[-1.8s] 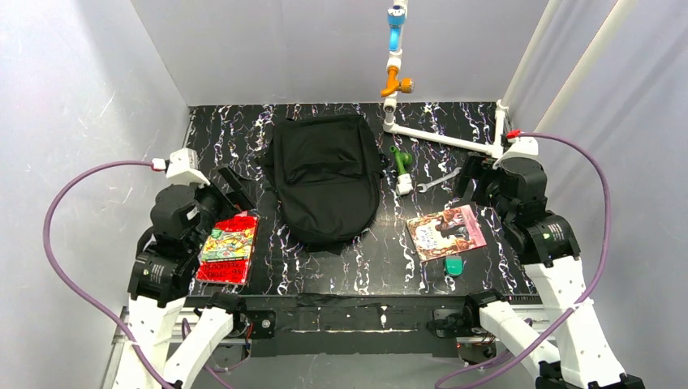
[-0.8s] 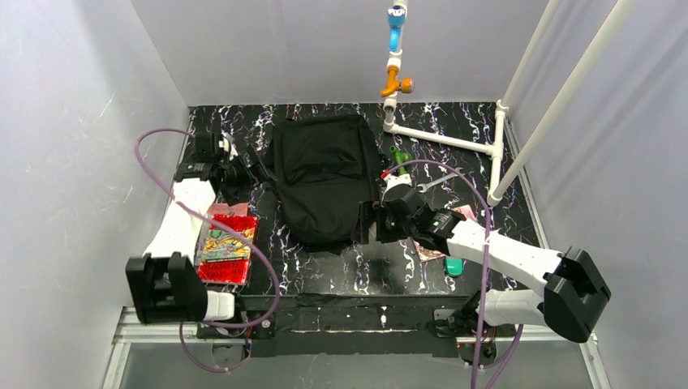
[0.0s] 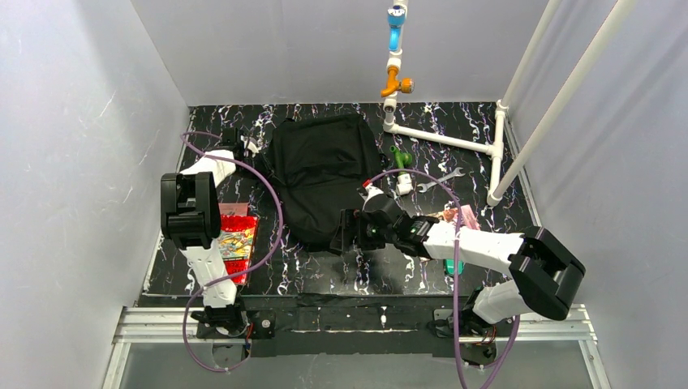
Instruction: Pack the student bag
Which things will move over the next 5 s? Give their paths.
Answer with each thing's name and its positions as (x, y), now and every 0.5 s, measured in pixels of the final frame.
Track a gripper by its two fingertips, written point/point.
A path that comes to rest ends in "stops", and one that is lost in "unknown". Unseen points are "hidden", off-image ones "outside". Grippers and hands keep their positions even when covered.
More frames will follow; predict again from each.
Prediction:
black backpack: (323, 179) (316, 188) (315, 192) (321, 198) (326, 203) (329, 202) stops
left gripper: (271, 173)/(265, 177) (277, 188)/(274, 192) (283, 195)/(280, 199) (288, 199)/(285, 202) (291, 200)/(288, 203) (295, 204)/(291, 207) (299, 214)/(295, 218) (300, 218)/(294, 225) (298, 211)/(293, 222) (300, 213)/(295, 222) (302, 218)/(297, 225)
right gripper: (335, 250)/(344, 214) (337, 250)/(343, 215) (335, 244)/(335, 211) (317, 241)/(311, 210) (304, 242)/(297, 213) (310, 239)/(308, 217) (321, 230)/(325, 221) (314, 230)/(319, 223) stops

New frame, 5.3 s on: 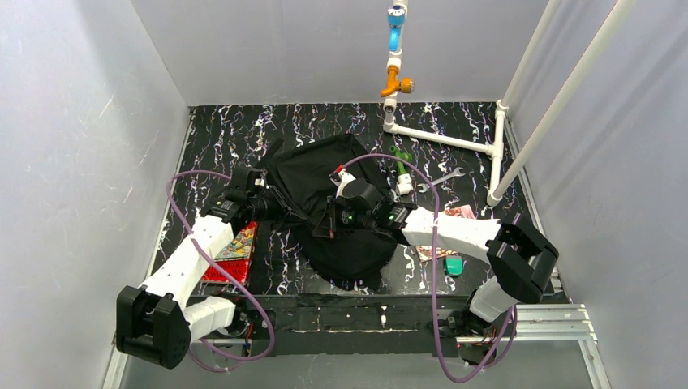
left gripper: (302, 219)/(297, 225) (302, 219)/(297, 224) (301, 219)/(296, 224) (300, 219)/(295, 224) (299, 219)/(295, 224) (299, 219)/(294, 224) (295, 217)/(289, 224) (277, 211)/(270, 220) (277, 202)/(270, 210) (277, 193)/(270, 200) (276, 183)/(270, 190)
right gripper: (313, 235)/(318, 227) (314, 238)/(316, 227) (316, 243)/(309, 228) (312, 242)/(306, 227) (310, 241)/(303, 227) (309, 240)/(303, 227) (309, 238)/(303, 226) (315, 234)/(309, 224) (325, 244)/(321, 235) (335, 254)/(332, 245) (345, 265)/(343, 256)

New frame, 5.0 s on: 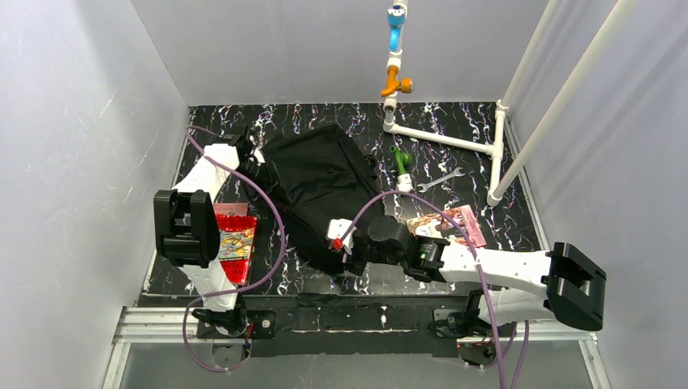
black backpack: (326, 194) (320, 196) (320, 198) (322, 195) (319, 193) (316, 193) (315, 195) (316, 196) (315, 198) (311, 201) (310, 205)
left gripper: (276, 183)/(270, 189) (274, 210)/(267, 218) (289, 217)/(283, 223) (285, 204)/(278, 209) (287, 207)/(272, 213) (317, 220)/(299, 223) (355, 230)/(338, 229) (357, 232)/(344, 230) (346, 234)/(338, 232) (324, 230)/(317, 231) (324, 209)/(317, 212)
right gripper: (346, 265)/(344, 257) (341, 262)/(340, 253) (339, 255)/(338, 246) (348, 247)/(348, 239) (365, 239)/(365, 230) (369, 233)/(370, 225) (368, 232)/(369, 225) (368, 232)/(369, 225) (368, 226)/(369, 218) (372, 198)/(374, 188) (372, 205)/(374, 185)

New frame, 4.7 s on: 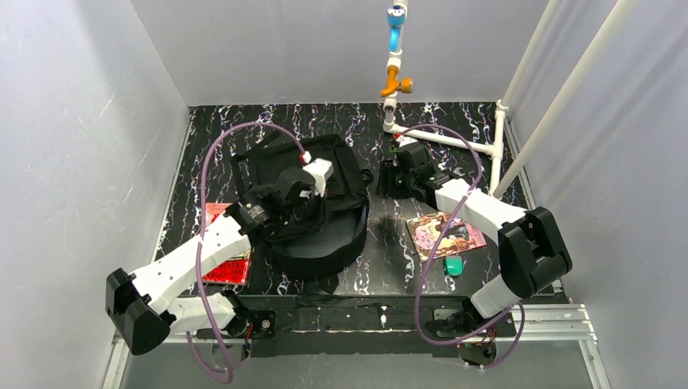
black backpack: (311, 204) (310, 206) (308, 199) (308, 189) (306, 185) (303, 184) (303, 184) (301, 182) (299, 177) stops
left gripper: (323, 219)/(315, 222) (326, 200)/(318, 203) (319, 184)/(311, 186) (313, 183)/(299, 186) (273, 194)/(255, 200) (227, 199)/(211, 210) (227, 202)/(211, 212) (230, 207)/(211, 219) stops
right gripper: (380, 194)/(381, 171) (366, 214)/(368, 198) (361, 211)/(362, 200) (356, 196)/(357, 187) (360, 200)/(360, 181) (346, 233)/(339, 202) (299, 252)/(289, 223) (269, 250)/(265, 221) (251, 238)/(254, 214) (249, 234)/(254, 213) (250, 231)/(255, 213)

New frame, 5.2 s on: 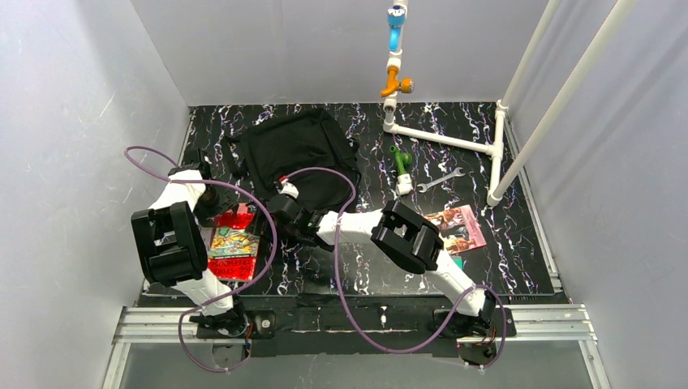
red illustrated book: (234, 246) (235, 245) (238, 243) (247, 247) (252, 248) (262, 230) (273, 200) (284, 171) (310, 167) (344, 176) (344, 174)
left gripper: (235, 207)/(214, 222) (236, 207)/(215, 222) (238, 207)/(216, 223) (228, 213)/(211, 226) (241, 224)/(223, 256) (248, 217)/(232, 244) (259, 193)/(246, 212) (270, 169)/(259, 179) (296, 166)/(285, 173) (303, 183)/(281, 196) (315, 184)/(286, 203)
right gripper: (249, 230)/(255, 213) (250, 224)/(256, 207) (257, 223)/(260, 205) (263, 224)/(265, 206) (270, 239)/(269, 218) (281, 231)/(281, 218) (295, 218)/(301, 213) (310, 205)/(320, 208) (322, 188)/(333, 198) (357, 194)/(364, 202) (359, 192)/(366, 200)

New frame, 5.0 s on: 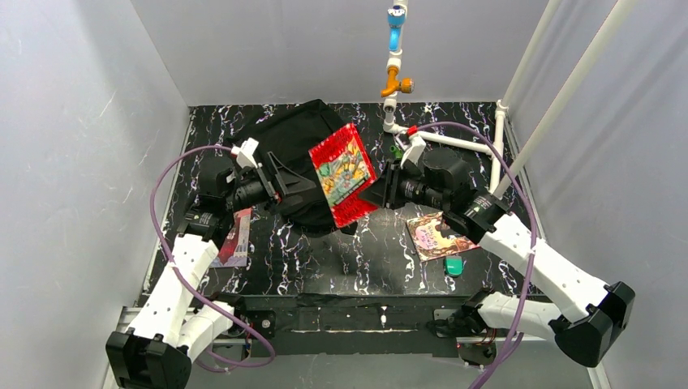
red illustrated book: (345, 175) (319, 152) (314, 162) (310, 159) (297, 150) (308, 164) (395, 180) (426, 205) (425, 211) (422, 213) (419, 216)
left gripper: (315, 185)/(285, 204) (312, 169)/(300, 178) (307, 163)/(296, 172) (302, 162)/(292, 172) (291, 155)/(282, 164) (298, 164)/(289, 174) (312, 187)/(291, 196) (340, 202)/(323, 197) (341, 203)/(331, 197) (337, 201)/(330, 197) (335, 200)/(329, 196)
right gripper: (360, 193)/(368, 201) (333, 171)/(344, 178) (333, 179)/(344, 185) (330, 176)/(341, 184) (315, 172)/(326, 182) (318, 178)/(328, 187) (396, 196)/(404, 206) (426, 218)/(432, 226) (425, 224)/(432, 231) (423, 226)/(430, 233) (420, 229)/(427, 236)

